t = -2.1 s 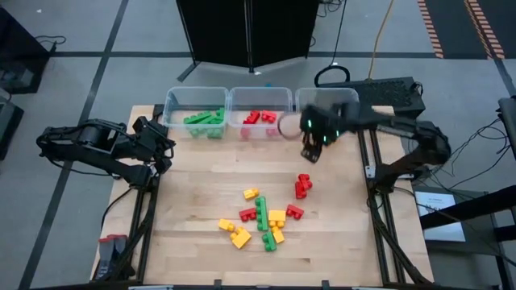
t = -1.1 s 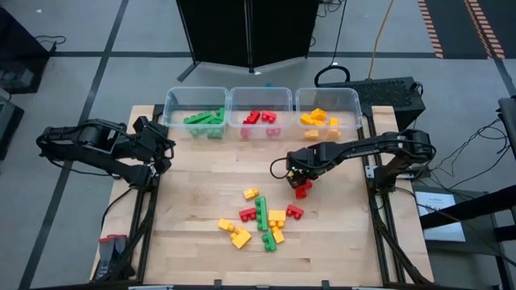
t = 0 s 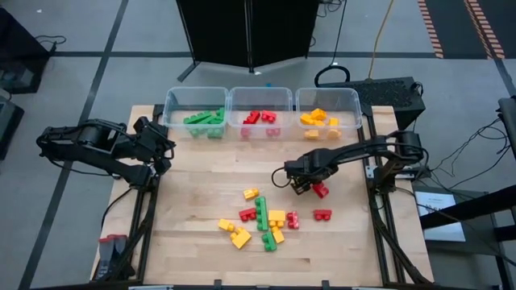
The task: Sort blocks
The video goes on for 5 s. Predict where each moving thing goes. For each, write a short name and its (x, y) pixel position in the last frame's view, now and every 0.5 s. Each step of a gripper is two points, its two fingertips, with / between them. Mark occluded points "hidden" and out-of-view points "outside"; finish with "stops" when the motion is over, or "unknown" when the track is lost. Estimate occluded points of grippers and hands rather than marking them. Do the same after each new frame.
red block: (319, 189) (321, 191) hidden hidden hidden (270, 93) (257, 111) (256, 125) (258, 130) stops
robot's right gripper: (307, 185)/(316, 179) (312, 185)/(321, 177) (318, 199)/(326, 193) (309, 196)/(314, 191) (277, 146)/(282, 140) (263, 99)/(269, 96) (249, 110)/(255, 105) (252, 108)/(260, 98) (299, 148)/(306, 136) (312, 193)/(318, 182) (316, 209)/(321, 196)

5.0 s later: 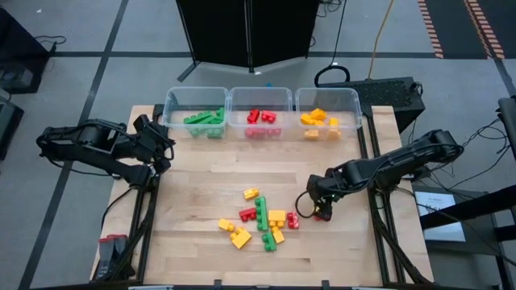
red block: (322, 214) (322, 214) (321, 216) (302, 175) (284, 134) (265, 93) (268, 114) stops
robot's right gripper: (316, 209)/(321, 196) (319, 219)/(322, 203) (318, 222)/(320, 207) (315, 216)/(317, 209) (265, 156)/(268, 150) (259, 96)/(264, 91) (259, 113)/(264, 108) (254, 109)/(264, 98) (273, 159)/(277, 146) (289, 194)/(298, 183) (289, 213)/(301, 208)

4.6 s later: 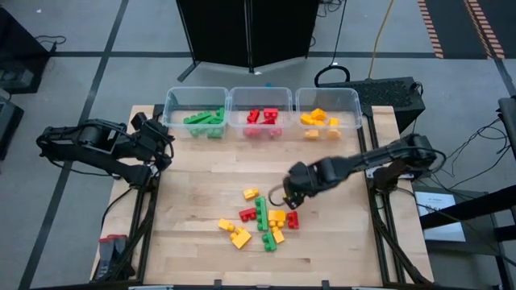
red block: (293, 220) (293, 220) hidden hidden hidden (298, 197) (298, 198) (297, 199) (294, 199) (291, 199) (289, 199)
robot's right gripper: (294, 197)/(305, 189) (288, 216)/(301, 211) (287, 225)/(300, 221) (290, 229)/(302, 224) (296, 221)/(299, 220) (292, 217)/(292, 217) (298, 194)/(304, 189) (291, 195)/(304, 188) (290, 200)/(303, 193) (293, 201)/(300, 198) (281, 192)/(287, 188)

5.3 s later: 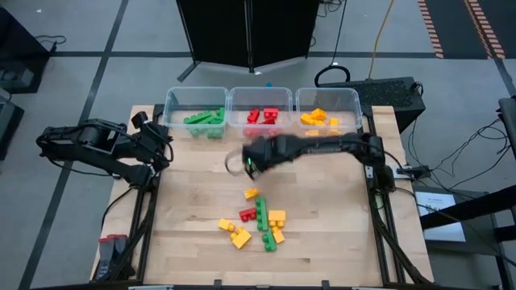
small yellow block: (277, 235) (277, 235) (277, 235) (277, 235) (277, 235) (277, 235) (278, 236) (282, 242) (296, 264) stops
robot's right gripper: (262, 162)/(268, 158) (251, 101)/(257, 98) (247, 117)/(258, 110) (248, 108)/(260, 99) (270, 184)/(278, 169) (272, 211)/(276, 195) (271, 224)/(275, 205) (274, 226)/(278, 207) (275, 219)/(278, 207) (274, 205)/(278, 193) (289, 154)/(295, 143)

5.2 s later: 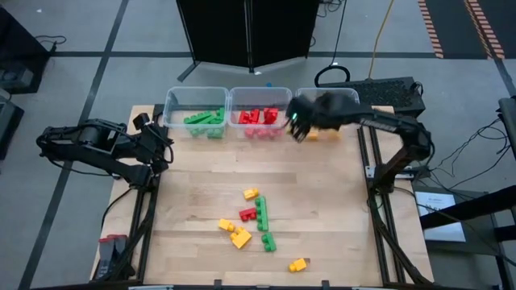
square yellow block: hidden (323, 110) (332, 112) (340, 114) stops
robot's right gripper: (302, 122)/(311, 112) (324, 102)/(335, 95) (322, 106)/(336, 98) (300, 112)/(312, 104) (251, 164)/(254, 149) (245, 190)/(247, 174) (245, 198)/(244, 182) (249, 199)/(249, 187) (244, 186)/(245, 180) (249, 147)/(250, 141) (293, 107)/(296, 102)

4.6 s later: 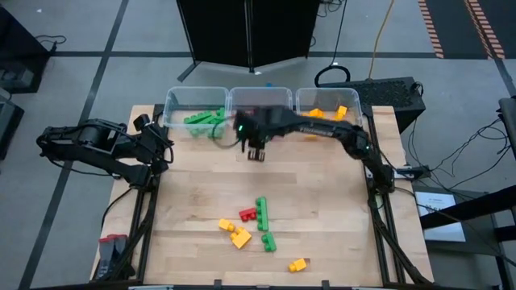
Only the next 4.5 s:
robot's right gripper: (253, 142)/(254, 136) (301, 103)/(304, 98) (324, 115)/(328, 111) (323, 117)/(334, 111) (310, 90)/(321, 85) (280, 133)/(284, 124) (273, 228)/(278, 216) (292, 264)/(289, 248) (299, 274)/(294, 258) (295, 244)/(295, 229)

